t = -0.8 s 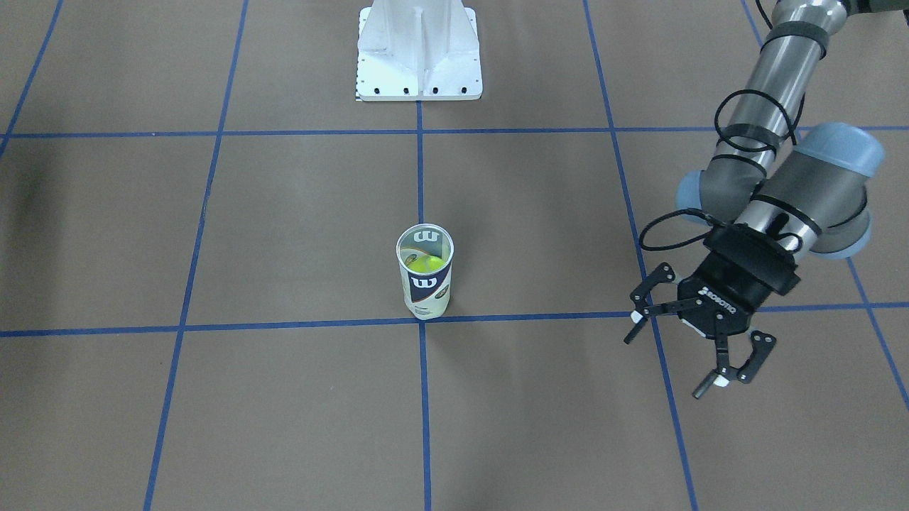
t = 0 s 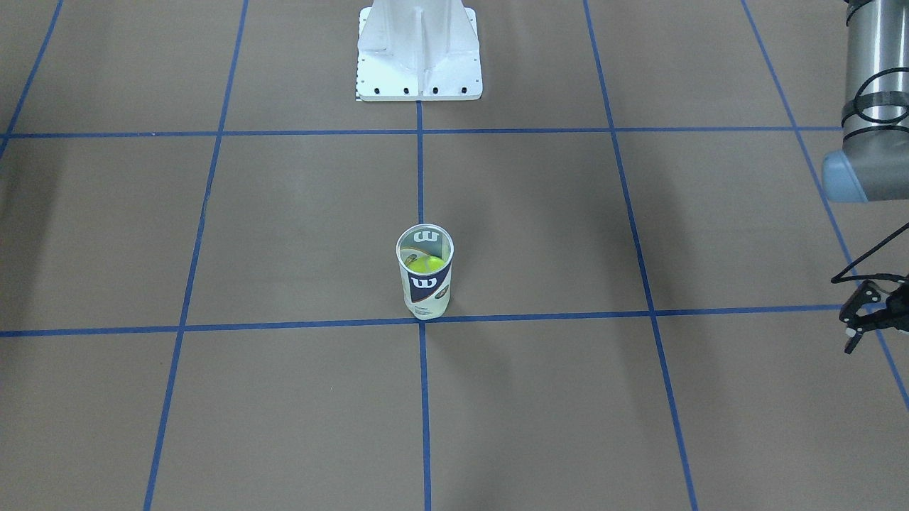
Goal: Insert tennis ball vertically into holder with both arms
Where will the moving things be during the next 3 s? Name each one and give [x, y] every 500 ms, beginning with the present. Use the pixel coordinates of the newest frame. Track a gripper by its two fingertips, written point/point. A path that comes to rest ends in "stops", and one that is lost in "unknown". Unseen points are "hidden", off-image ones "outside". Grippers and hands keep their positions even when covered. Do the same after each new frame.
robot's left gripper: outside/[848, 352] outside outside outside outside outside outside

